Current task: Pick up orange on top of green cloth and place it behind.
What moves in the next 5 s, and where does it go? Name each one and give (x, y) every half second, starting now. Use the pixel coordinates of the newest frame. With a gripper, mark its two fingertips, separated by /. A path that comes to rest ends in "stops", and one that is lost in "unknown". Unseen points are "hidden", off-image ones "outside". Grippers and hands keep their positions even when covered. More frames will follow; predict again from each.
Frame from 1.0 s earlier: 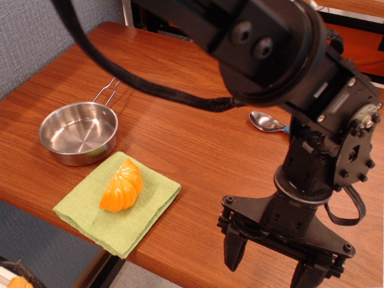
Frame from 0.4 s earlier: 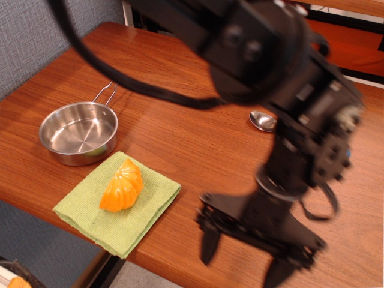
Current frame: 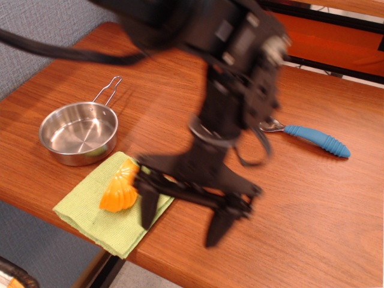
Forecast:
orange toy fruit half: (122, 187) (122, 187) (122, 187) (120, 187) (118, 187) (117, 182) (122, 152) (145, 117) (167, 99) (173, 101) (163, 103)
black robot gripper: (146, 228)/(209, 245) (124, 210)/(183, 226) (102, 191)/(156, 207) (94, 188)/(143, 202) (95, 194)/(137, 207) (97, 193)/(134, 204) (101, 164)/(139, 175) (127, 128)/(161, 136) (151, 109)/(180, 116) (156, 110)/(186, 117) (143, 110)/(181, 118)

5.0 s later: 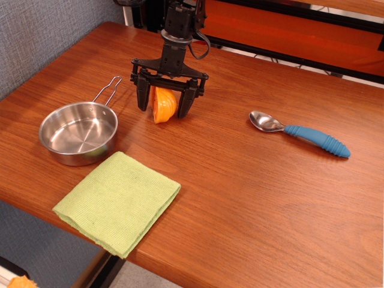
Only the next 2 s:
black robot gripper: (143, 110)/(181, 118) (150, 97)/(191, 104) (157, 81)/(200, 88) (198, 97)/(248, 107) (239, 114)/(296, 126)

